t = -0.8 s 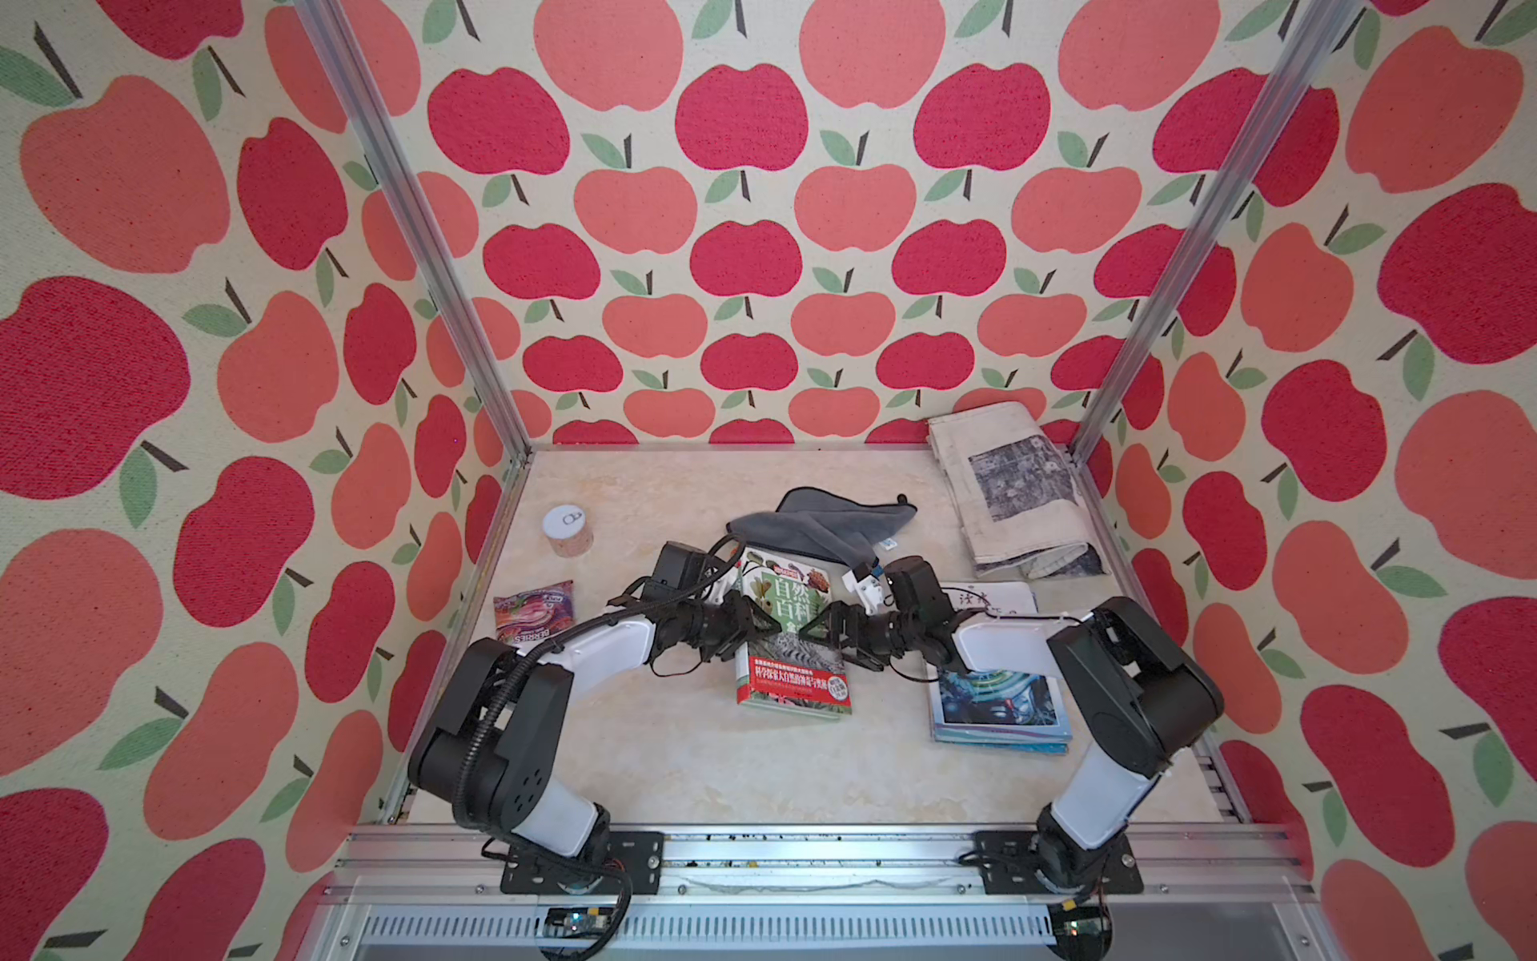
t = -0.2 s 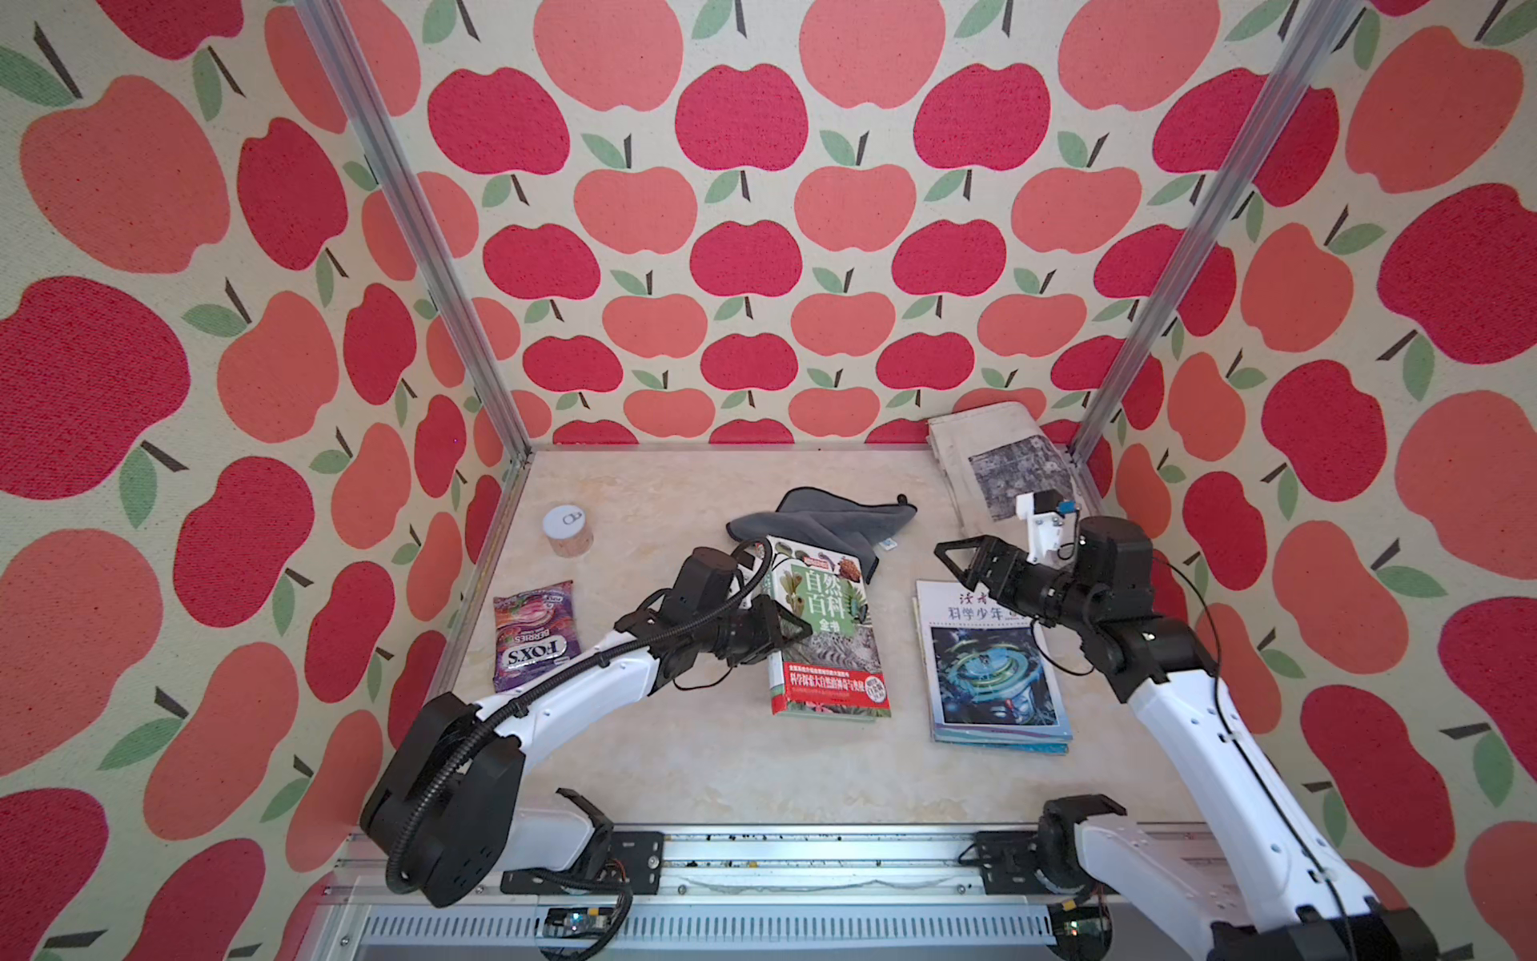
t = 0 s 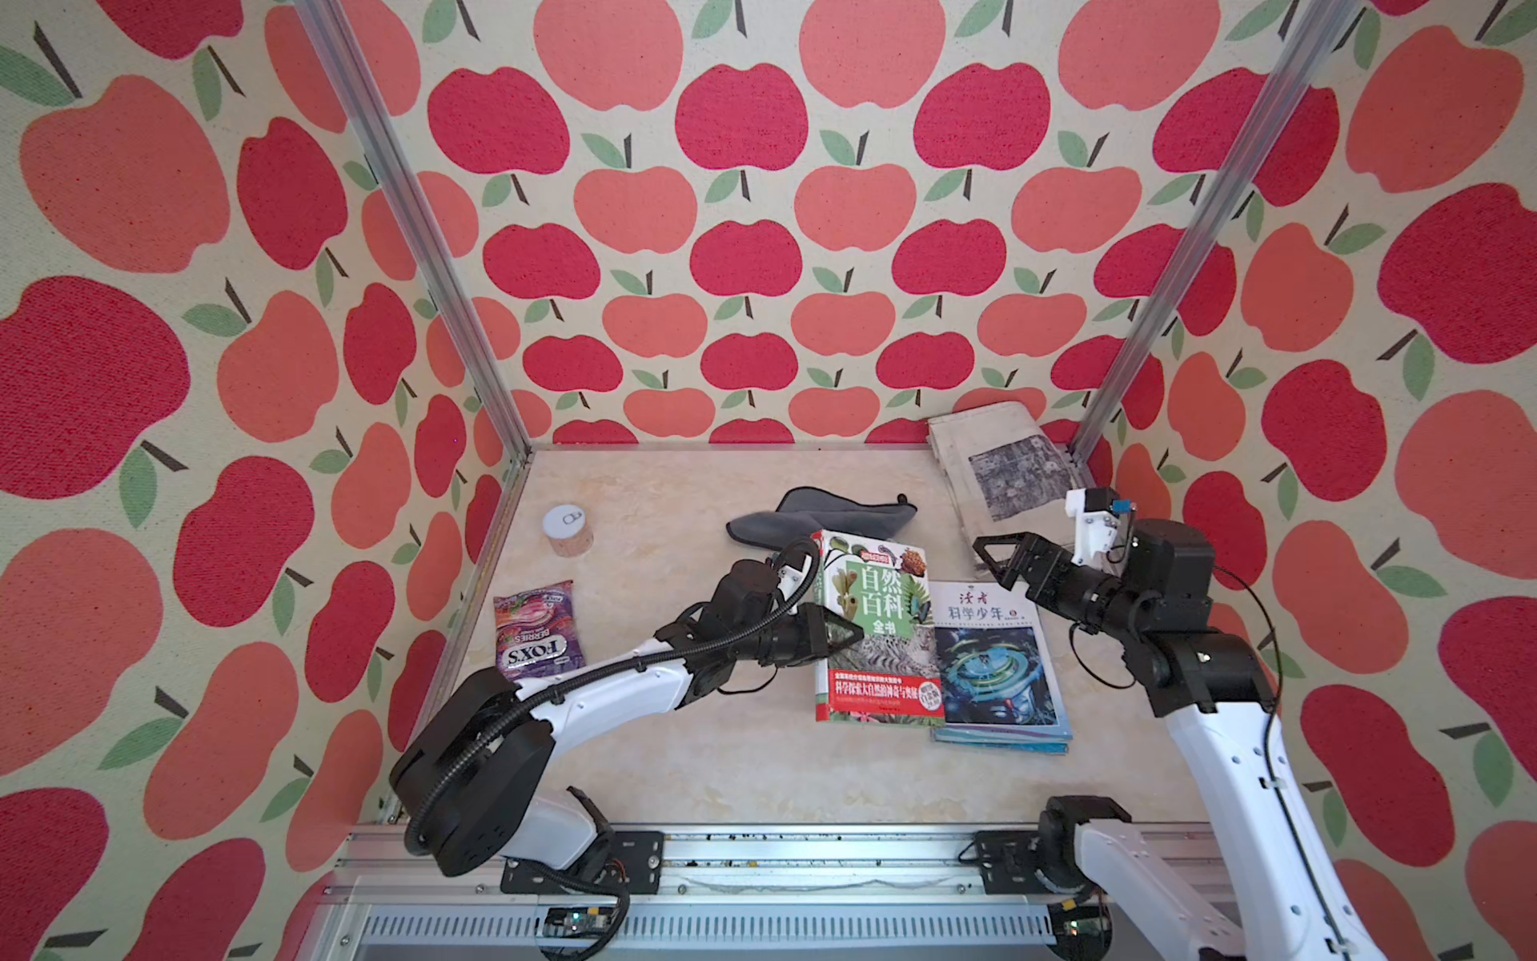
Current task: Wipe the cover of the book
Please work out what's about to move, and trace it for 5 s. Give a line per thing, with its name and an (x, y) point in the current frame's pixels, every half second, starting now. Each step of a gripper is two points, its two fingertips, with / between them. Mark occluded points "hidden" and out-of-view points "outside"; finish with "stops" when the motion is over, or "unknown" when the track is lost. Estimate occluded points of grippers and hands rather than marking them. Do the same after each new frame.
green and red book: (877, 627) (968, 614) (1001, 626) (997, 644) (991, 652) stops
left gripper: (865, 632)/(855, 639) (958, 616)/(949, 623) (990, 628)/(980, 635) (983, 645)/(973, 652) (986, 652)/(964, 662) (980, 650)/(957, 661) (978, 642)/(957, 652) (973, 637)/(955, 648) stops
right gripper: (973, 541)/(1004, 586) (1000, 553)/(1029, 595) (999, 570)/(1029, 609) (993, 575)/(1024, 613) (985, 581)/(1017, 617) (977, 585)/(1009, 621) (983, 586)/(1014, 624) (1004, 585)/(1035, 628) (1023, 584)/(1054, 632) stops

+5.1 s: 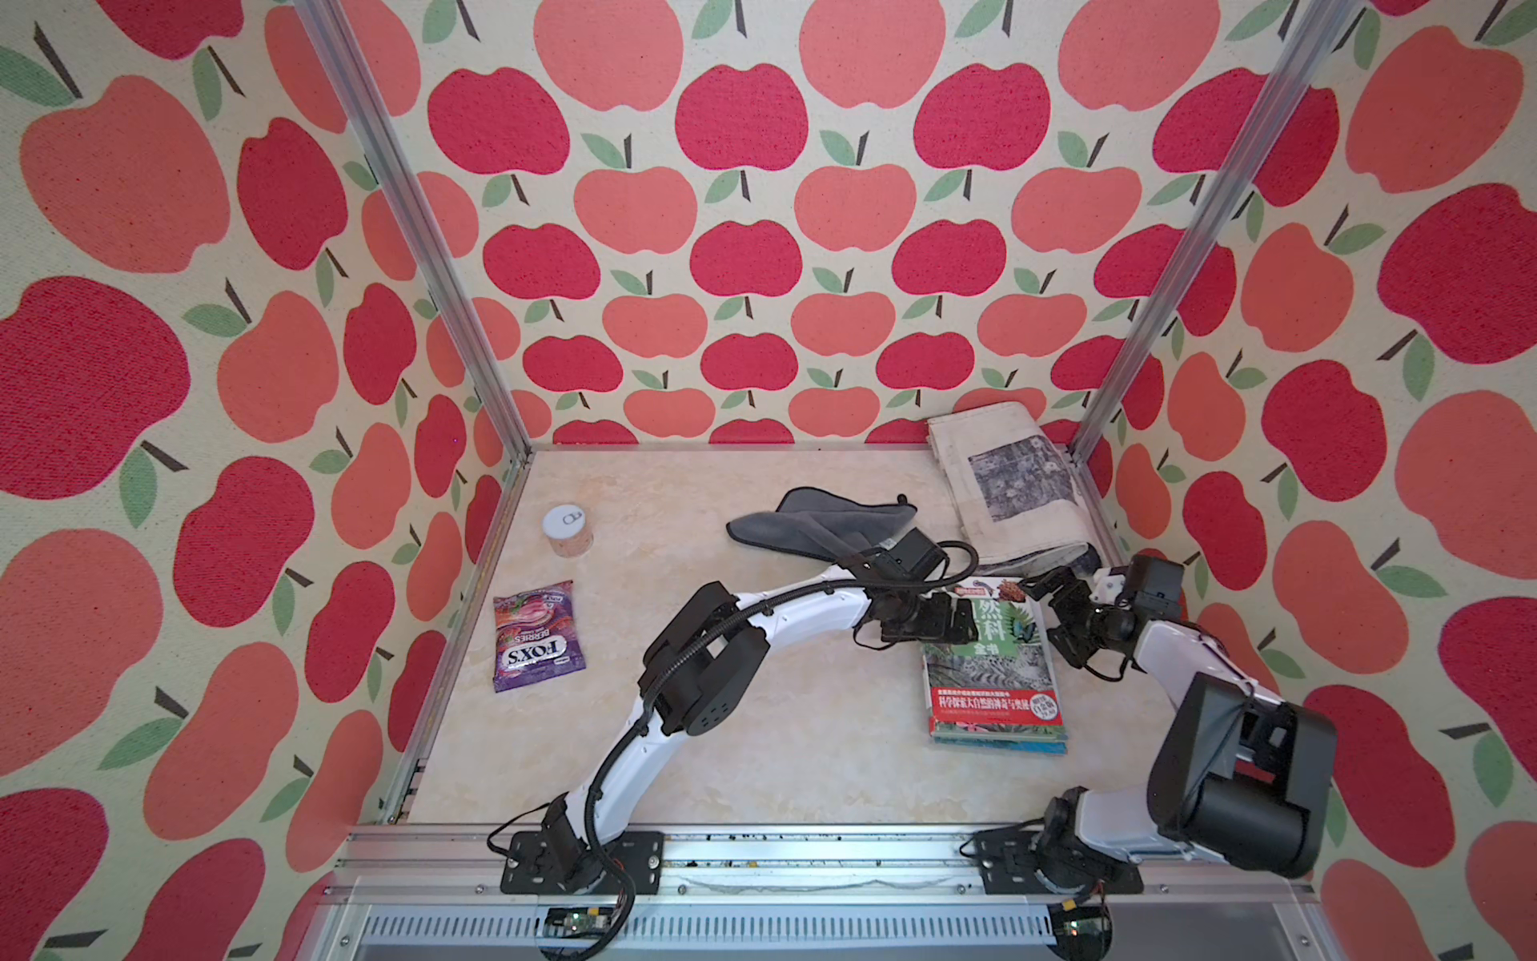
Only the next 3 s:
left gripper: (977, 632)/(961, 639) (971, 636)/(959, 641) (809, 582)/(797, 587) (638, 571)/(578, 589) (592, 588)/(510, 613) (611, 585)/(532, 607) (624, 577)/(548, 596)
right gripper: (1021, 581)/(1049, 629) (1021, 577)/(1055, 625) (1007, 558)/(1016, 601) (1006, 569)/(1036, 589) (1001, 581)/(1058, 592) (990, 576)/(1057, 586) (985, 572)/(1054, 579)

